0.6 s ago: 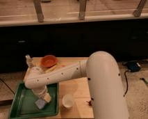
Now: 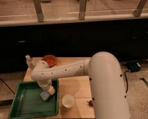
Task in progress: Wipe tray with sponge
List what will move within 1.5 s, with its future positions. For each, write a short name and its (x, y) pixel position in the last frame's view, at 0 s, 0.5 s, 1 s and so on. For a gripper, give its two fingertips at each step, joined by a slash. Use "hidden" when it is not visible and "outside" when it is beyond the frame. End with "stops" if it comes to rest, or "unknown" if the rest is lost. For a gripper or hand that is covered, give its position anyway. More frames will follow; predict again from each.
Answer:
blue sponge: (45, 95) (39, 94) (40, 98) (41, 101)
robot's right gripper: (47, 93)/(46, 92) (40, 92)/(39, 91) (42, 98)/(41, 98) (43, 99)/(42, 98)

